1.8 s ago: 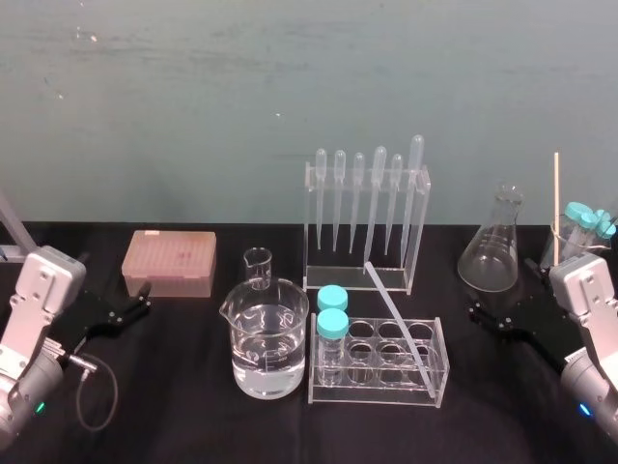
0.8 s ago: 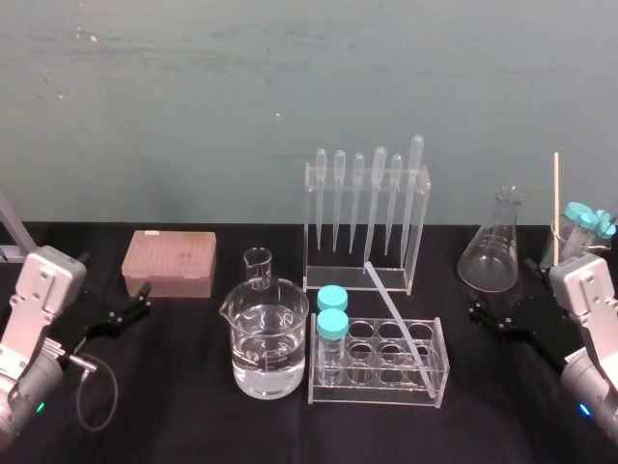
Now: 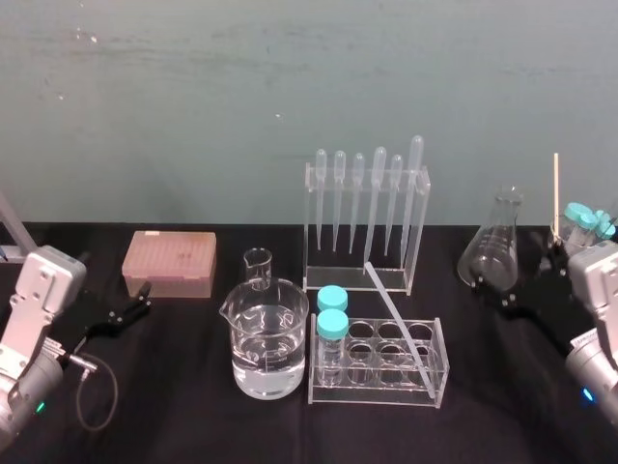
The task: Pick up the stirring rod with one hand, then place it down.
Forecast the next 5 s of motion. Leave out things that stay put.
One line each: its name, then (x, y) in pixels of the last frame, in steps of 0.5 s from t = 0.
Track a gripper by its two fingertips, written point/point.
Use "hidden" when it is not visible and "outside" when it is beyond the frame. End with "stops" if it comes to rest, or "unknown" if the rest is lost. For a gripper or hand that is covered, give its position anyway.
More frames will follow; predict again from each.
translucent stirring rod: (401, 330) (401, 330) (401, 330) (401, 330) (401, 330) (402, 330) (404, 317) (411, 287) (421, 266) (431, 246) (431, 244)
robot's right gripper: (471, 259)/(527, 232) (396, 247)/(448, 201) (352, 300)/(388, 265) (353, 302)/(388, 270) (355, 298)/(384, 271) (364, 291)/(377, 278) (373, 287)/(376, 284) (391, 209)/(395, 205) (421, 171)/(426, 167) (422, 197)/(426, 194) (422, 195)/(426, 192)

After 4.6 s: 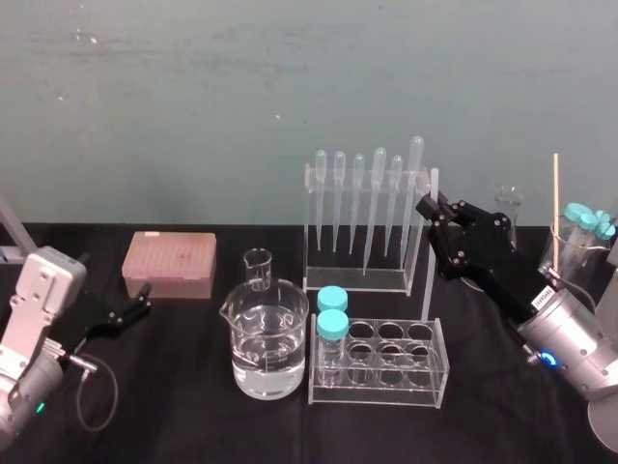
translucent stirring rod: (431, 246) (431, 244) (431, 244) (431, 244) (431, 244) (431, 244) (431, 244) (431, 244) (431, 252) (424, 276) (414, 294)
robot's right gripper: (422, 196)/(426, 193) (421, 195)/(425, 192) (422, 194)/(426, 192) (422, 195)/(426, 192) (422, 195)/(426, 192) (422, 195)/(426, 192) (422, 195)/(426, 192) (422, 195)/(426, 192) (422, 204)/(426, 201) (411, 229)/(414, 226) (392, 253)/(396, 250)

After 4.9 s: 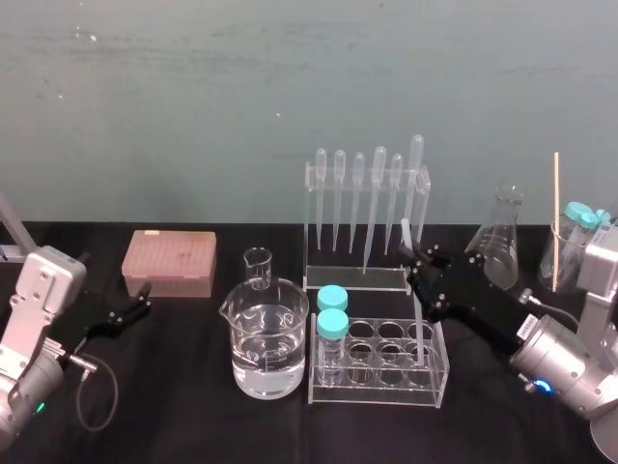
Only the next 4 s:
translucent stirring rod: (414, 292) (411, 302) (408, 312) (405, 320) (403, 324) (402, 329) stops
robot's right gripper: (397, 247)/(401, 243) (382, 271)/(385, 267) (381, 274)/(385, 270) (377, 275)/(386, 265) (366, 283)/(392, 255) (392, 228)/(435, 193) (476, 243)/(526, 233) (474, 251)/(523, 241) (474, 248)/(524, 238)

